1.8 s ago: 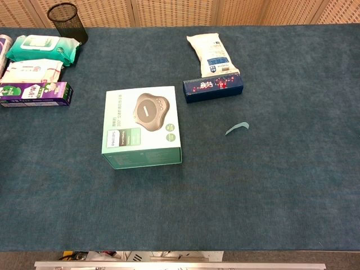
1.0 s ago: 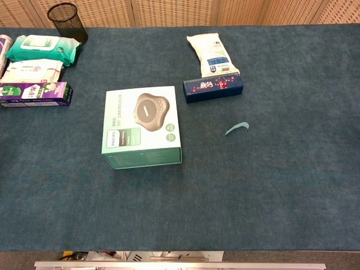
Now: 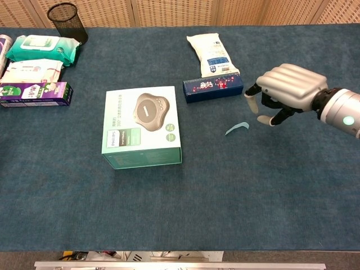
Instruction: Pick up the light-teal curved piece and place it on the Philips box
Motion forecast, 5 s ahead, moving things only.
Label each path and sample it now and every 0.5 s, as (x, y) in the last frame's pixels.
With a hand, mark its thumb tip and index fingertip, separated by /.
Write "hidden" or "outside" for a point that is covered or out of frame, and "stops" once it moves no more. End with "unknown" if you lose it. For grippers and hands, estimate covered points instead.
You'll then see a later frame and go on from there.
light-teal curved paper strip: (238, 127) (238, 127) (238, 127) (238, 127) (237, 127) (227, 122) (202, 106) (169, 92) (158, 98) (151, 105) (151, 111)
right robot hand: (259, 118)/(255, 112) (243, 130)/(237, 123) (237, 133)/(231, 125) (235, 132)/(229, 127) (234, 131)/(231, 128) (224, 125)/(223, 121) (197, 106)/(198, 102) (163, 88)/(165, 85) (151, 93)/(154, 90) (144, 98)/(148, 94) (145, 100)/(150, 91)

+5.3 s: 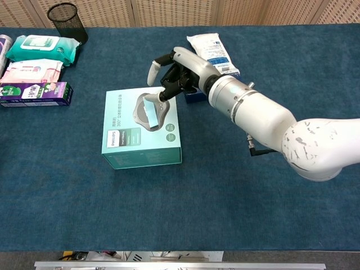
left robot hand: outside outside outside (47, 127)/(76, 106) (83, 125)/(114, 115) (114, 124)/(144, 115) (129, 127)/(157, 120) (131, 131)/(160, 125) (130, 133)/(159, 126) (127, 133)/(155, 126) (125, 133)/(154, 127)
right robot hand: (146, 97)/(150, 84) (178, 69)/(177, 52) (243, 28)/(231, 23) (300, 9)/(277, 16) (321, 4)/(297, 9) (336, 1)/(313, 2) (345, 0)/(323, 0) (350, 0)/(329, 0) (353, 0)/(333, 0) (354, 0)/(335, 0) (354, 0)/(336, 0)

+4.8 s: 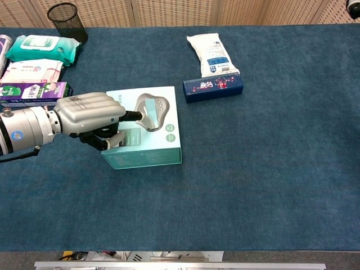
left robot hand: (124, 134)/(153, 127) (127, 132)/(155, 127) (127, 130)/(155, 124) (125, 127)/(154, 120) (125, 127)/(154, 120) (128, 130)/(157, 122) (129, 131)/(157, 123) (128, 132)/(156, 125) (127, 133)/(155, 125) (129, 131)/(158, 123) (129, 130)/(158, 121)

